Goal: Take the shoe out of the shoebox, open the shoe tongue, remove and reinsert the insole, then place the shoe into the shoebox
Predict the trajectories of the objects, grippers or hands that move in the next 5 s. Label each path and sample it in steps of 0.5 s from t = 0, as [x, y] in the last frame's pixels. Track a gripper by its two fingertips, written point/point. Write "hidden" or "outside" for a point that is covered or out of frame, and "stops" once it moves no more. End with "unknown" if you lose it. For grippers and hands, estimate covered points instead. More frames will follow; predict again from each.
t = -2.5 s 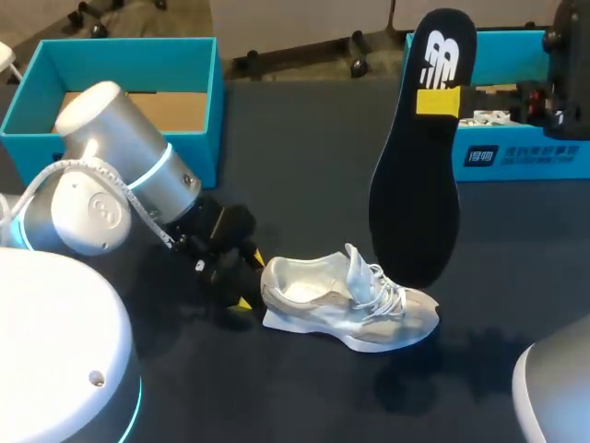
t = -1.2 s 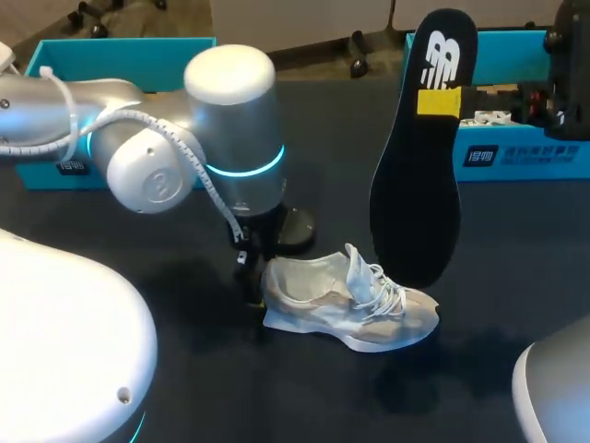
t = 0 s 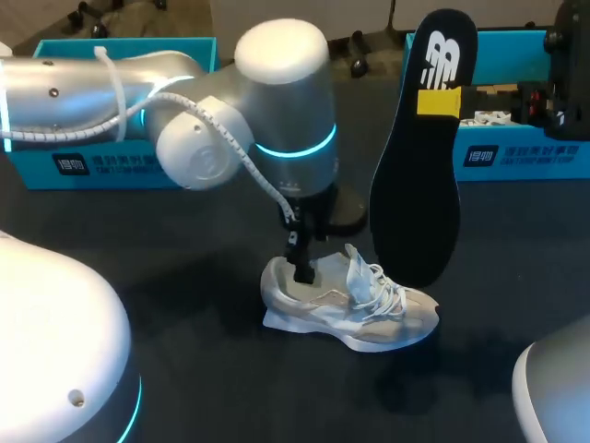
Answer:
white and beige sneaker: [346, 303] [346, 303] [346, 303] [346, 304] [342, 307] [310, 310] [285, 315] [276, 322] [281, 329] [289, 332] [292, 332]
robot's left gripper: [320, 242]/[309, 283] [325, 252]/[317, 291] [323, 265]/[318, 287] [322, 276]/[321, 279] [319, 268]/[318, 271] [304, 267]/[301, 269] [296, 269]/[293, 270] [291, 281]/[287, 281] [297, 291]/[294, 291] [308, 296]/[305, 295] [319, 295]/[312, 294]

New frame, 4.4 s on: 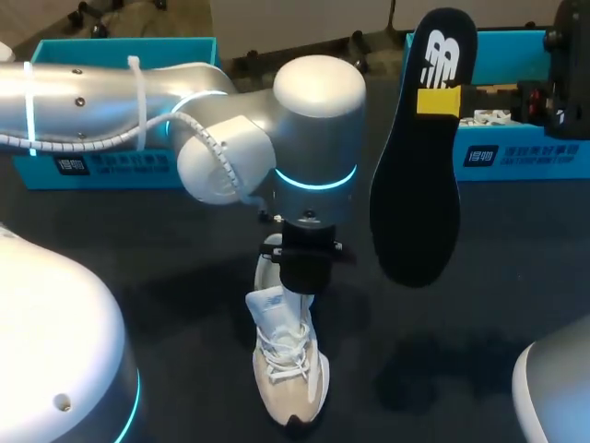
black and blue insole: [422, 153] [422, 153] [422, 153] [422, 153] [422, 153] [422, 153] [422, 153] [422, 153] [422, 153] [401, 139] [379, 125]
robot's left gripper: [306, 295]/[302, 294] [317, 297]/[309, 296] [339, 272]/[293, 276] [328, 218]/[279, 236] [312, 211]/[268, 232] [310, 183]/[280, 212] [305, 174]/[285, 208] [292, 163]/[286, 199] [292, 152]/[288, 190] stops
robot's right gripper: [417, 102]/[417, 102] [417, 102]/[417, 102] [417, 102]/[417, 102] [417, 102]/[417, 102] [417, 102]/[417, 102] [417, 102]/[417, 102] [417, 102]/[417, 102] [417, 102]/[417, 102] [417, 102]/[417, 102] [406, 96]/[406, 97] [370, 74]/[370, 75]

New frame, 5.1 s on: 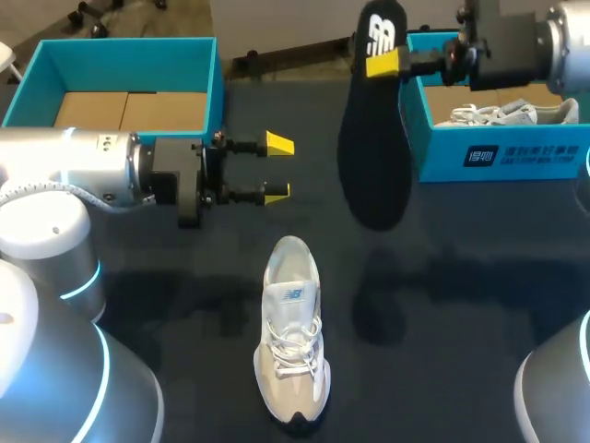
black and blue insole: [375, 122] [367, 134] [363, 137] [356, 151] [351, 161] [350, 161] [351, 161] [351, 160] [352, 159] [352, 157] [329, 157]
robot's left gripper: [292, 151]/[289, 189] [292, 151]/[288, 189] [292, 151]/[289, 189] [292, 151]/[288, 189] [295, 148]/[293, 186] [322, 138]/[322, 176] [346, 143]/[345, 171] [347, 148]/[347, 161] [347, 145]/[347, 155] [350, 147]/[350, 149] [342, 147]/[342, 149]
robot's right gripper: [365, 68]/[366, 69] [356, 82]/[356, 83] [348, 89]/[348, 90] [344, 112]/[344, 113] [339, 115]/[339, 117] [339, 116]/[339, 117] [339, 116]/[339, 117] [339, 115]/[339, 117] [339, 115]/[339, 117] [339, 115]/[339, 116] [339, 112]/[341, 128]

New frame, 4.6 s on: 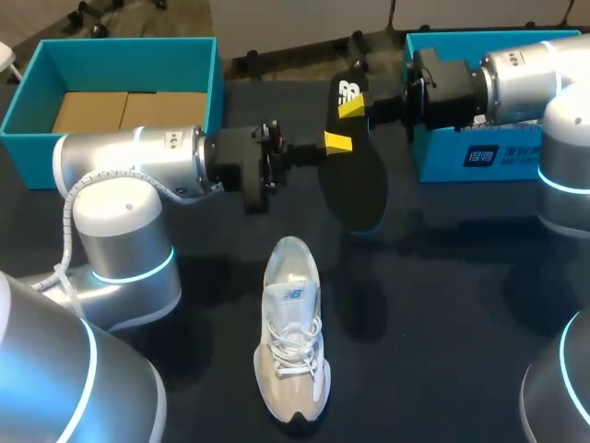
black and blue insole: [352, 157] [323, 157] [295, 158] [276, 154] [274, 145] [275, 141] [275, 142] [283, 153] [300, 168] [306, 170] [308, 171]
robot's left gripper: [351, 147]/[351, 149] [337, 149]/[337, 152] [290, 151]/[291, 154] [283, 151]/[283, 155] [288, 155]/[287, 158] [273, 148]/[271, 150] [275, 149]/[273, 150] [281, 153]/[280, 152] [299, 158]/[299, 156] [305, 157]/[305, 155] [308, 157]/[308, 154]
robot's right gripper: [339, 115]/[339, 116] [341, 112]/[344, 134] [363, 119]/[367, 157] [367, 122]/[371, 160] [367, 122]/[371, 160] [367, 122]/[371, 160] [367, 122]/[371, 160] [367, 122]/[371, 160] [367, 122]/[371, 160] [361, 110]/[381, 147] [345, 94]/[383, 130]

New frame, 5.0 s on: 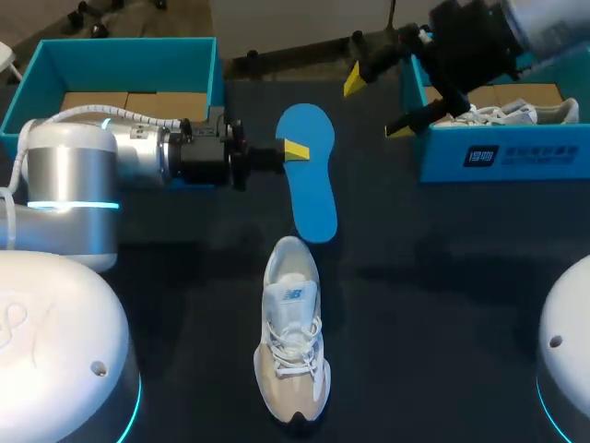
black and blue insole: [308, 171] [308, 171] [308, 172] [308, 172] [308, 172] [308, 172] [308, 172] [308, 172] [306, 165] [300, 149] [299, 114]
robot's left gripper: [308, 157]/[308, 154] [308, 157]/[308, 155] [308, 157]/[308, 154] [308, 157]/[308, 155] [307, 157]/[307, 155] [308, 157]/[308, 155] [308, 157]/[308, 155] [308, 157]/[308, 155] [307, 156]/[307, 154] [300, 142]/[301, 141] [300, 123]/[300, 123]
robot's right gripper: [345, 94]/[383, 130] [314, 93]/[368, 120] [289, 98]/[351, 112] [280, 100]/[345, 103] [287, 95]/[351, 99] [324, 102]/[379, 116] [336, 105]/[372, 134] [345, 115]/[360, 153] [348, 122]/[351, 163] stops

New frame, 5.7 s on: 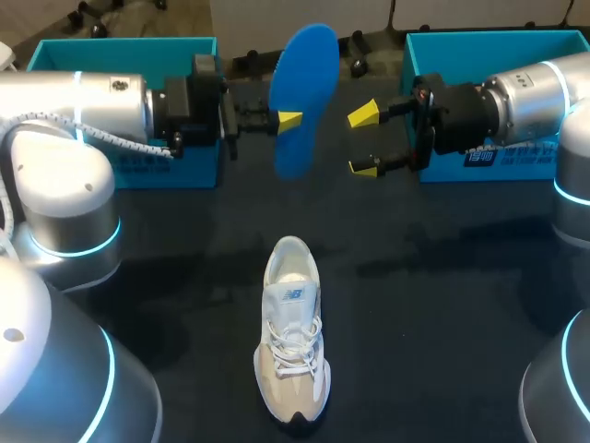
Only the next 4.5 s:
black and blue insole: [302, 96] [292, 112] [285, 126] [284, 135] [294, 137] [304, 139] [311, 140] stops
robot's left gripper: [299, 114]/[300, 116] [288, 116]/[289, 119] [282, 125]/[282, 129] [284, 125]/[284, 128] [294, 129]/[294, 132] [301, 132]/[301, 134] [307, 132]/[307, 134] stops
robot's right gripper: [350, 125]/[351, 166] [349, 126]/[350, 166] [350, 125]/[351, 166] [350, 125]/[351, 166] [347, 128]/[349, 167] [325, 131]/[330, 164] [315, 144]/[318, 159] [311, 151]/[313, 159] stops

